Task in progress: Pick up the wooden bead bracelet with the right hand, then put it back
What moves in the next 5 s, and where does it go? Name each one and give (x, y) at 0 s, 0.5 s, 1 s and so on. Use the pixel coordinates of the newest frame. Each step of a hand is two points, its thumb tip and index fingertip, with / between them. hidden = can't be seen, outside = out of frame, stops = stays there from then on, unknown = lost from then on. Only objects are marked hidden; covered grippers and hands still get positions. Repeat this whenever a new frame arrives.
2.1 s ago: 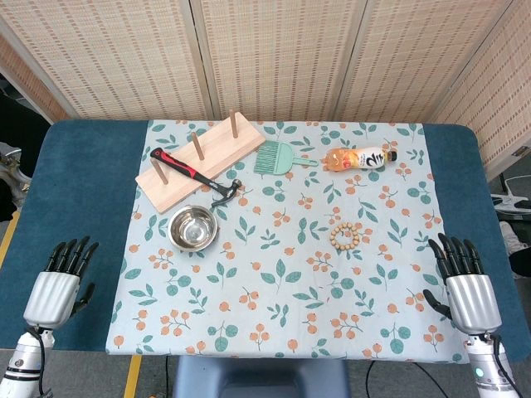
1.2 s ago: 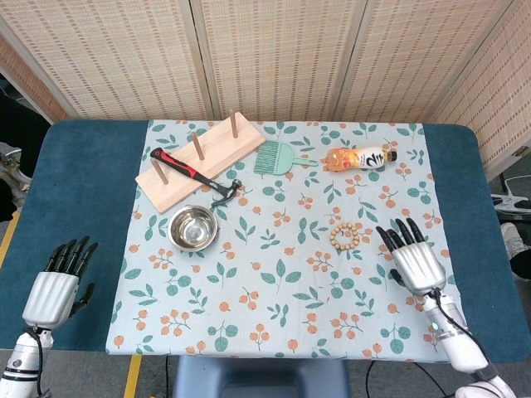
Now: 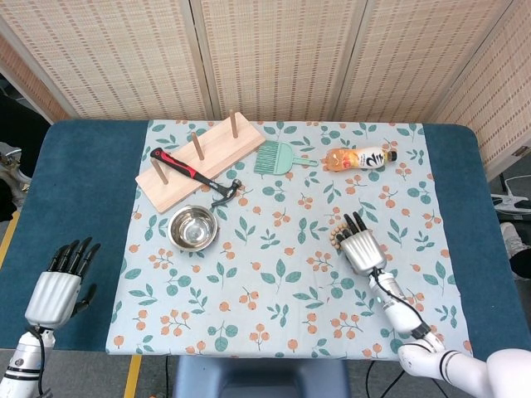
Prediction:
wooden bead bracelet: (344, 236) (344, 237) (337, 241) (330, 240) (328, 233) (317, 237) (309, 244) (311, 246) (320, 243) (320, 247) (316, 251)
right robot hand: (343, 248)/(338, 235) (341, 249)/(337, 235) (334, 250)/(333, 237) (325, 243)/(329, 233) (324, 231)/(326, 224) (329, 223)/(307, 227) (322, 229)/(301, 238) (315, 236)/(304, 245) (318, 239)/(314, 246) (316, 237)/(311, 246) (313, 242)/(306, 249)

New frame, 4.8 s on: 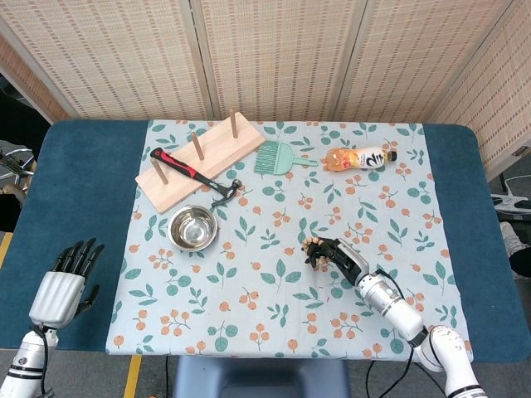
wooden bead bracelet: (315, 250) (316, 251) (316, 252) (315, 251) (313, 254) (309, 257) (311, 256) (305, 260) (310, 260) (328, 242) (343, 234)
right robot hand: (311, 244)/(308, 250) (316, 239)/(304, 247) (314, 239)/(300, 248) (314, 241)/(300, 250) (316, 245)/(296, 253) (308, 247)/(293, 255) (310, 245)/(295, 255) (306, 247)/(295, 256) (309, 246)/(300, 250) (333, 245)/(320, 229) (356, 243)/(343, 224)

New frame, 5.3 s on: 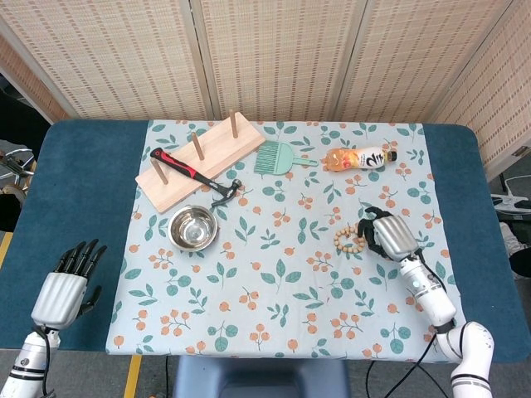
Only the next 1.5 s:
right robot hand: (368, 242)/(359, 233) (372, 243)/(361, 229) (413, 271)/(413, 231) (437, 283)/(444, 237)

